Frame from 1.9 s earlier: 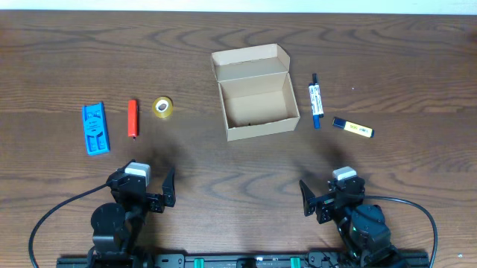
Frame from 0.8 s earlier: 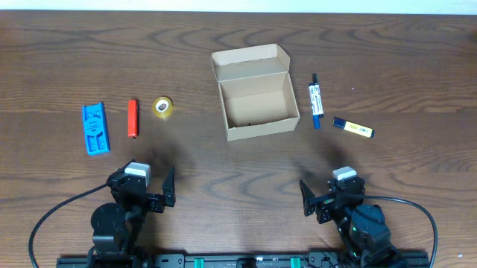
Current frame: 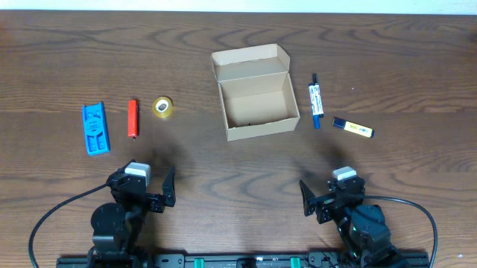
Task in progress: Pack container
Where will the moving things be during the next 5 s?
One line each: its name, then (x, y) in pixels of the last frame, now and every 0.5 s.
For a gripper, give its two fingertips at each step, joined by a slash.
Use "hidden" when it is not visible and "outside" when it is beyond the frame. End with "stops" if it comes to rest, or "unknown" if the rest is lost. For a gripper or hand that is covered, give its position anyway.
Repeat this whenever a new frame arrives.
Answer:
robot's left gripper: (137, 161)/(173, 168) (135, 161)/(171, 167) (135, 165)/(170, 167) (125, 154)/(161, 148) (121, 138)/(156, 126) (98, 148)/(133, 133) (75, 133)/(111, 120) (73, 134)/(108, 124) (82, 133)/(115, 127) (84, 134)/(117, 128) (92, 134)/(109, 131)

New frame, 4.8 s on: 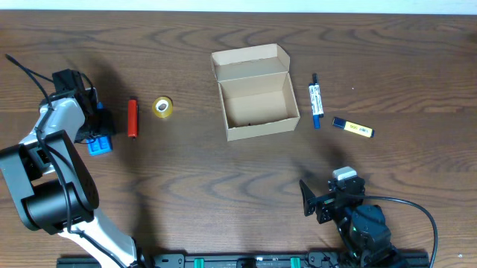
blue whiteboard eraser: (97, 129) (93, 125) (136, 112) (211, 93) (264, 89) (261, 102) (256, 110) (251, 117) (250, 120) stops
robot's left gripper: (90, 134)/(111, 130) (93, 137)/(109, 133) (81, 83)/(100, 82) (202, 54)/(215, 66) (259, 80)/(264, 96) (256, 96)/(258, 112) (250, 103)/(252, 118) (245, 111)/(248, 126) (244, 107)/(247, 130) (242, 104)/(248, 127) (227, 59)/(245, 83)

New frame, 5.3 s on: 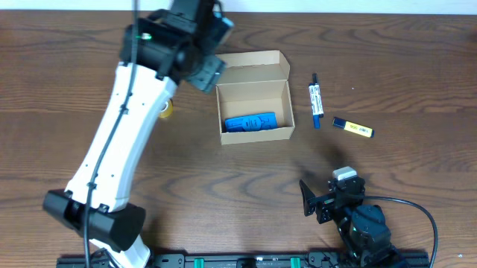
robot's left gripper: (182, 57)/(209, 75) (143, 62)/(174, 72) (119, 52)/(151, 58) (114, 65)/(144, 68) (117, 107)/(144, 107) (120, 113)/(146, 114) (126, 118)/(148, 119) (129, 120)/(146, 121) (133, 121)/(139, 121) (129, 109)/(135, 110) (189, 53)/(194, 57)

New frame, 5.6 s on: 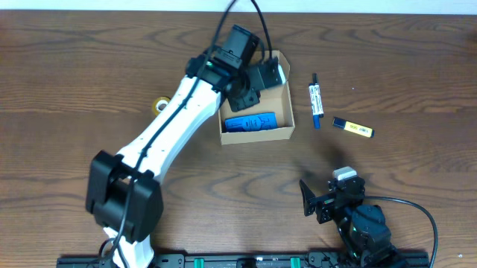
red stapler: hidden (247, 105) (243, 105) (239, 104) stops
robot's left gripper: (252, 88)/(254, 95) (250, 102)/(251, 109) (247, 104)/(248, 109) (241, 99)/(242, 104) (241, 93)/(244, 106) (244, 67)/(251, 84) (159, 52)/(177, 61) (139, 77)/(164, 82) (146, 94)/(174, 99) (149, 100)/(178, 104) (151, 105)/(179, 108)

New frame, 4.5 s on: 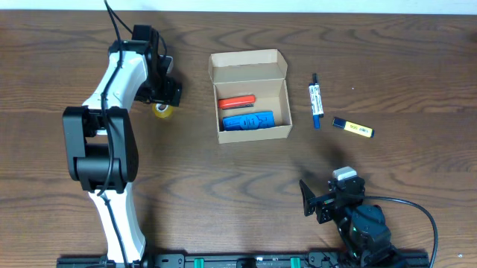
yellow tape roll: (162, 107) (162, 107) (163, 107) hidden hidden hidden hidden hidden (264, 104) stops
robot's left gripper: (149, 100)/(178, 104) (151, 105)/(179, 108) (157, 108)/(173, 110) (155, 109)/(170, 110) (168, 71)/(184, 75) (237, 81)/(252, 89) (266, 89)/(279, 98) (267, 90)/(280, 98) (264, 88)/(283, 100) (241, 95)/(261, 108) (204, 125)/(225, 140)

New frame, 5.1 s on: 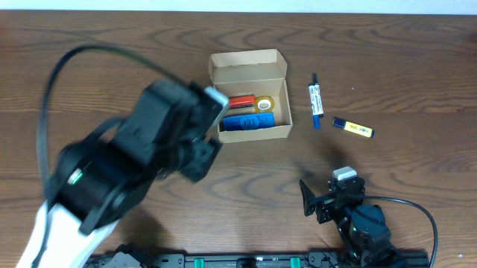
robot's left gripper: (195, 133)/(217, 149) (172, 155)/(209, 184) (169, 160)/(206, 189) stops
robot's right gripper: (301, 182)/(336, 171) (298, 183)/(333, 172) (291, 178)/(316, 174) (304, 153)/(338, 151) (330, 107)/(368, 101) (349, 120)/(381, 104) (346, 129)/(372, 113) (341, 131)/(365, 117) (344, 127)/(357, 120) (348, 125)/(353, 122) (334, 88)/(339, 85)

